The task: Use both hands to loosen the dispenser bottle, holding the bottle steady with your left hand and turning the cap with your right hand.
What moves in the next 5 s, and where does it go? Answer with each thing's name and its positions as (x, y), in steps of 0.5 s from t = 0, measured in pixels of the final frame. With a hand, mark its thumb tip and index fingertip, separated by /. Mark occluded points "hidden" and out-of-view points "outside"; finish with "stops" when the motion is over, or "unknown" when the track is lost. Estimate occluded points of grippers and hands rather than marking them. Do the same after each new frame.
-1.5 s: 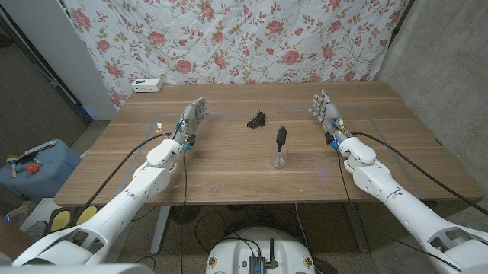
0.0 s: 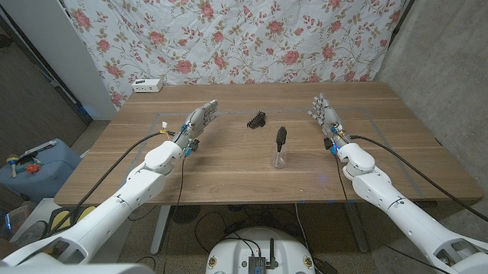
left robot hand: (213, 105)/(216, 100) (222, 109)/(224, 103) (231, 113)/(233, 105) (240, 119)/(242, 109) (249, 126)/(252, 113) (255, 134)/(260, 117) (257, 142)/(263, 122) (258, 145)/(265, 123) (262, 149)/(270, 126) (265, 151)/(274, 129) (269, 152)/(278, 131)
right robot hand: (315, 98)/(321, 94) (316, 99)/(322, 94) (317, 99)/(322, 94) (318, 99)/(324, 94) (320, 99)/(325, 95) (320, 100)/(326, 95) (321, 100)/(326, 95) stops

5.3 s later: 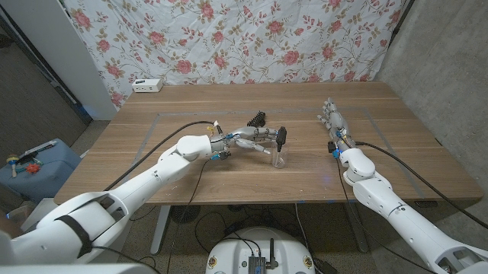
clear spray bottle with black trigger cap: (280, 150) (280, 150) (280, 150) (280, 150) (280, 150) (282, 149) (283, 147) (282, 144) (280, 140) (279, 135) (279, 133)
left robot hand: (271, 153)/(280, 132) (273, 154)/(282, 134) (275, 155)/(284, 136) (278, 156)/(287, 139) (280, 158)/(290, 142) (282, 159)/(292, 144) (283, 158)/(292, 144) (281, 155)/(291, 141) (280, 150)/(289, 137) (279, 145)/(286, 132) (279, 142)/(284, 129)
right robot hand: (325, 103)/(329, 98) (326, 103)/(331, 98) (327, 103)/(332, 99) (329, 104)/(333, 99) (331, 105)/(336, 100) (333, 106)/(338, 101) (334, 106)/(339, 103) (333, 106)/(338, 102) (331, 102)/(336, 97) (328, 97)/(332, 93) (324, 94)/(328, 89)

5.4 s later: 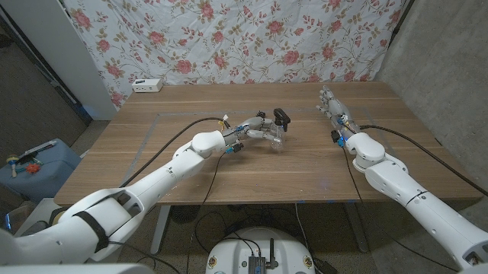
clear spray bottle with black trigger cap: (278, 132) (277, 130) (276, 128) (274, 127) (273, 126) (271, 125) stops
left robot hand: (280, 140)/(283, 127) (279, 138)/(281, 125) (278, 137)/(279, 124) (278, 136)/(277, 123) (275, 136)/(275, 122) (273, 134)/(273, 120) stops
right robot hand: (320, 92)/(324, 86) (315, 91)/(317, 85) (310, 90)/(310, 84) (305, 89)/(302, 84) (297, 88)/(295, 86) (290, 93)/(295, 88) (284, 98)/(291, 90) (279, 104)/(286, 93) (274, 107)/(281, 95) (274, 110)/(279, 97) (274, 112)/(278, 99)

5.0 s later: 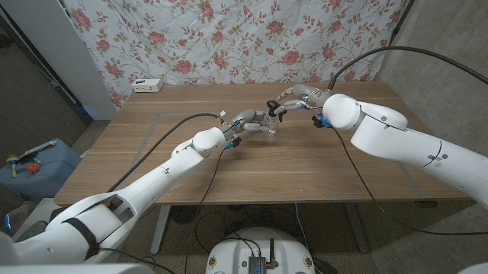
right robot hand: (274, 112)/(278, 99) (277, 113)/(278, 100) (279, 114)/(279, 101) (280, 114)/(278, 102) (282, 112)/(277, 102) (283, 111)/(275, 103) (284, 110)/(274, 104) (284, 107)/(273, 106) (284, 106)/(272, 105) stops

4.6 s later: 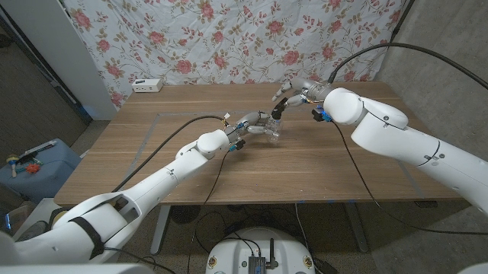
right robot hand: (286, 104)/(273, 100) (284, 103)/(276, 94) (280, 99)/(280, 90) (277, 97)/(284, 90) (275, 96)/(288, 91) (274, 95)/(289, 92) (272, 94)/(291, 93) (271, 96)/(290, 97) (272, 98)/(290, 102) (275, 94)/(293, 99) (276, 92)/(293, 99)

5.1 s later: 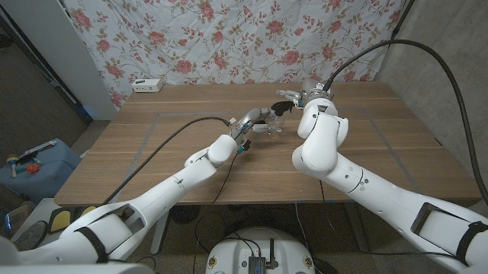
right robot hand: (276, 92)/(293, 99) (277, 94)/(293, 100) (277, 94)/(292, 100) (276, 96)/(290, 101) (277, 97)/(287, 101) (277, 99)/(286, 100) (278, 99)/(286, 97) (281, 101)/(288, 95) (281, 103)/(289, 95) (283, 105)/(289, 96) (284, 107)/(287, 97)

